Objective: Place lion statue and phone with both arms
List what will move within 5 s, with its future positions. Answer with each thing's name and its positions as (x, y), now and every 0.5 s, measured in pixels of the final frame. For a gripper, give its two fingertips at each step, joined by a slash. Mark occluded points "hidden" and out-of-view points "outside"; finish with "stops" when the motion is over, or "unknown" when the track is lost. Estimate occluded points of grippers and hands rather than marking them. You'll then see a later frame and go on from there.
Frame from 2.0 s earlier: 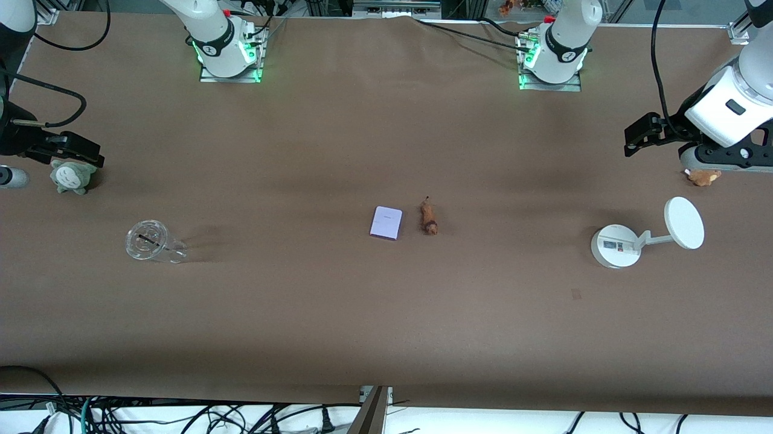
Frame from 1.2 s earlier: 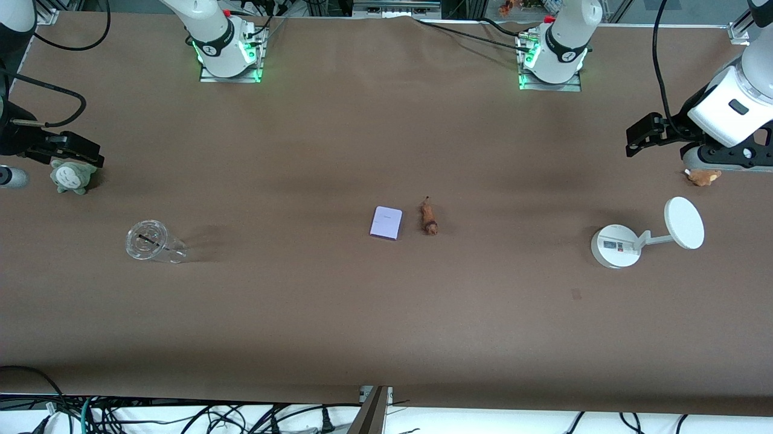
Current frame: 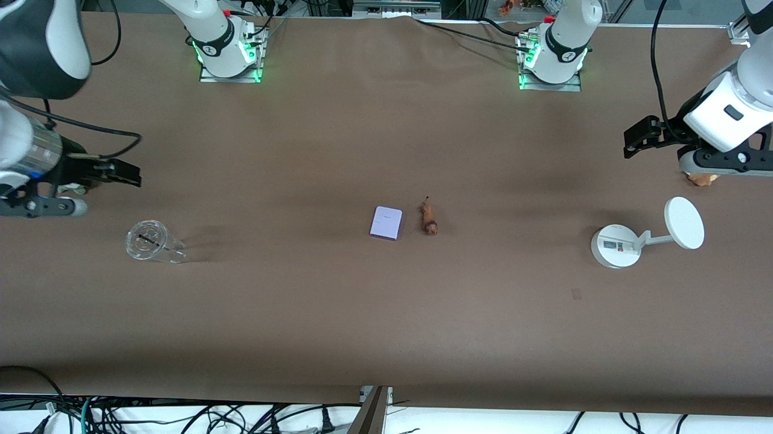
brown lion statue: (429, 217) (429, 217) (429, 217) hidden hidden hidden (552, 237) (579, 242) hidden (580, 250) (580, 250)
robot's left gripper: (626, 154)/(676, 156) (584, 162)/(629, 168) (472, 198)/(510, 200) (420, 216)/(453, 214) (416, 220)/(446, 220) (427, 223)/(439, 223) (500, 233)/(514, 231) (577, 246)/(591, 246) (575, 254)/(588, 254) (568, 254)/(602, 255) (606, 242)/(651, 241)
robot's right gripper: (92, 183)/(137, 183) (152, 215)/(194, 215) (191, 230)/(230, 233) (234, 237)/(271, 242) (269, 241)/(303, 248) (303, 238)/(335, 248) (344, 225)/(374, 236) (367, 221)/(396, 230) (373, 215)/(402, 226) stops

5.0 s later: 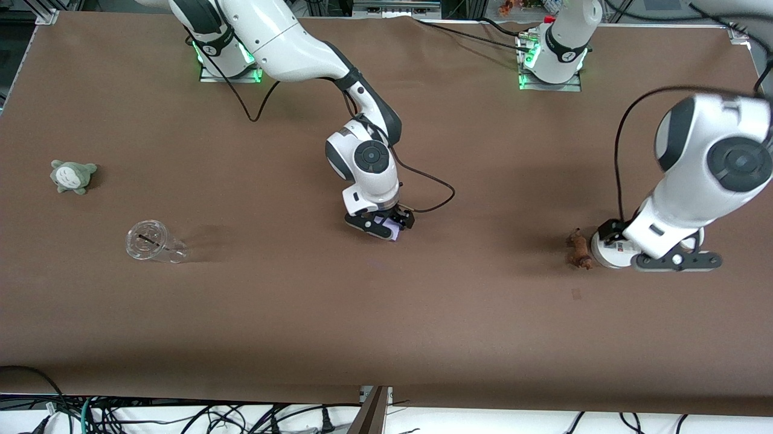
lavender folded phone: (386, 223) (386, 224) (385, 226) (369, 239) (289, 258) (236, 260) (225, 256) (221, 253) stops
robot's left gripper: (608, 240)/(654, 239) (649, 190)/(702, 193) (649, 160)/(700, 163) (647, 161)/(698, 164) (652, 160)/(703, 162) (656, 160)/(706, 162) stops
robot's right gripper: (375, 216)/(403, 227) (371, 219)/(399, 231) (373, 221)/(396, 232) (358, 235)/(382, 245) (271, 259)/(300, 263) (217, 266)/(245, 264) (210, 262)/(238, 259) (206, 257)/(233, 254) (203, 257)/(234, 253) (182, 271)/(218, 267) (112, 239)/(155, 237)

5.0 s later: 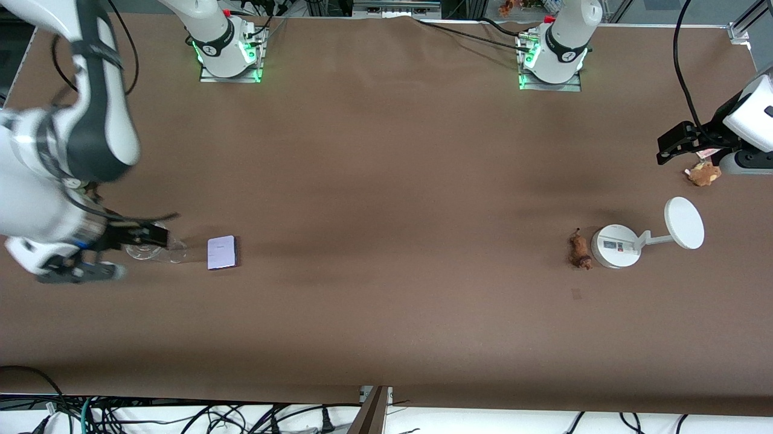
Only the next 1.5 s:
robot's right gripper: (119, 243)/(161, 241) (78, 197)/(125, 197) (27, 166)/(79, 167) (37, 151)/(87, 151)

